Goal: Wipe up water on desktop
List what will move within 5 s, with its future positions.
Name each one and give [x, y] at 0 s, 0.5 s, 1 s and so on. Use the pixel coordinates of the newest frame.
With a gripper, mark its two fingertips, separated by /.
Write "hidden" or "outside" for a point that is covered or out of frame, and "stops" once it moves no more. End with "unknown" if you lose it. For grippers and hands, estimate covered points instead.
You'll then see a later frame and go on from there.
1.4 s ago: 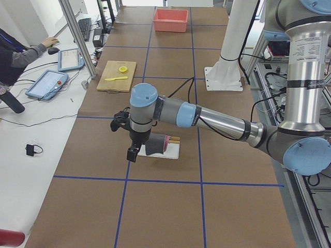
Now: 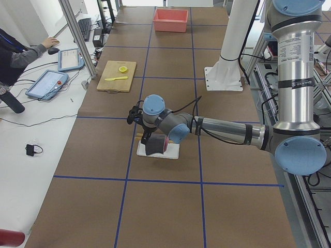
dark grey and pink cloth: [157, 144] [157, 144] [157, 144] [157, 144] [147, 137] [137, 129] [133, 111] [135, 91] [143, 71] [149, 54] [150, 47]
robot's left gripper: [142, 141]/[149, 127] [149, 145]/[155, 132] [152, 143]/[153, 139] [152, 141]/[153, 139] [147, 135]/[148, 135] [133, 122]/[133, 121] [130, 103]/[130, 103] [133, 81]/[133, 81] [144, 62]/[144, 62] [148, 46]/[148, 46] [149, 39]/[148, 38]
robot's right gripper: [164, 1]/outside [165, 2]/outside [165, 2]/outside [165, 2]/outside [165, 1]/outside [162, 3]/outside [155, 13]/[153, 9] [150, 22]/[146, 18] [152, 35]/[145, 29] [156, 42]/[148, 35] [160, 48]/[152, 41]

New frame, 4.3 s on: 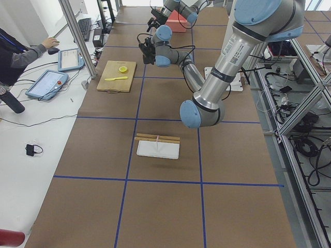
dark grey and pink cloth: [148, 57] [149, 48] [151, 46] [152, 44] [154, 42] [155, 40] [156, 38] [155, 37] [153, 36] [151, 35] [156, 37]
robot's left gripper: [148, 51]/[148, 51] [148, 40]/[148, 39] [150, 38]/[149, 38] [151, 38]/[151, 37] [152, 37]/[152, 37] [154, 47]/[152, 44] [153, 67]/[150, 54] [152, 80]/[154, 71] [131, 94]/[141, 90] [112, 131]/[126, 122] [106, 167]/[122, 153]
robot's right gripper: [154, 40]/[147, 33] [158, 46]/[151, 39] [162, 50]/[154, 43] [159, 49]/[154, 44] [156, 44]/[155, 44] [155, 43]/[155, 42] [153, 40]/[153, 40] [152, 39]/[151, 38] [151, 37]/[151, 37] [152, 35]/[152, 34] [154, 37]/[154, 36]

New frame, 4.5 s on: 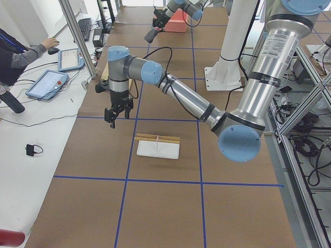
dark grey and pink cloth: [151, 35] [155, 37] [160, 39] [163, 42] [164, 49] [166, 56] [164, 65] [163, 70] [165, 65] [168, 53] [167, 55]
robot's left gripper: [113, 127]/[127, 119] [105, 166]/[121, 151] [117, 177]/[130, 160] [122, 179]/[135, 162] [124, 180]/[136, 162] [126, 180]/[138, 162] stops
robot's right gripper: [152, 35]/[152, 34] [154, 36]/[154, 36] [164, 42]/[163, 42] [170, 40]/[170, 40] [172, 44]/[172, 43] [172, 54]/[172, 53] [171, 64]/[171, 64] [169, 74]/[169, 73] [172, 66]/[172, 66] [174, 52]/[174, 51] [175, 44]/[175, 43]

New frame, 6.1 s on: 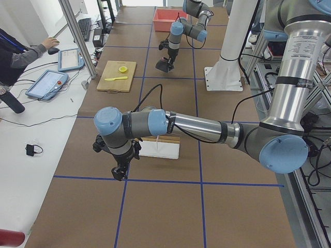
dark grey and pink cloth: [163, 65] [164, 59] [166, 53] [167, 48] [167, 49] [162, 66] [165, 61] [168, 55] [170, 49] [169, 32] [167, 14]
robot's right gripper: [170, 69]/[170, 69] [172, 70]/[172, 69] [172, 58]/[172, 58] [174, 45]/[174, 45] [173, 51]/[173, 50] [170, 67]/[170, 67] [171, 69]/[171, 68] [176, 57]/[176, 57] [177, 47]/[177, 46] [171, 35]/[171, 35] [168, 16]/[168, 16]

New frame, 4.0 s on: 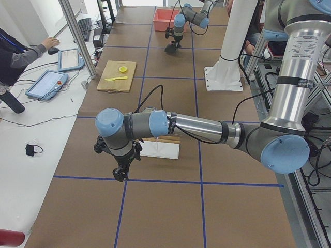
dark grey and pink cloth: [171, 49] [169, 31] [167, 13] [169, 12] [172, 16] [175, 19] stops
robot's left gripper: [127, 179]/[138, 161] [129, 180]/[140, 162] [130, 180]/[141, 162] [130, 179]/[141, 161] [130, 179]/[141, 161] [130, 178]/[141, 160] [130, 179]/[141, 161] [131, 180]/[142, 162] [135, 182]/[145, 164] [140, 188]/[150, 169] [139, 196]/[148, 177]
robot's right gripper: [177, 46]/[177, 45] [170, 34]/[170, 33] [169, 14]/[169, 14] [177, 5]/[177, 5] [179, 9]/[179, 9] [177, 7]/[177, 3] [175, 4]/outside [174, 4]/outside [171, 4]/outside outside outside

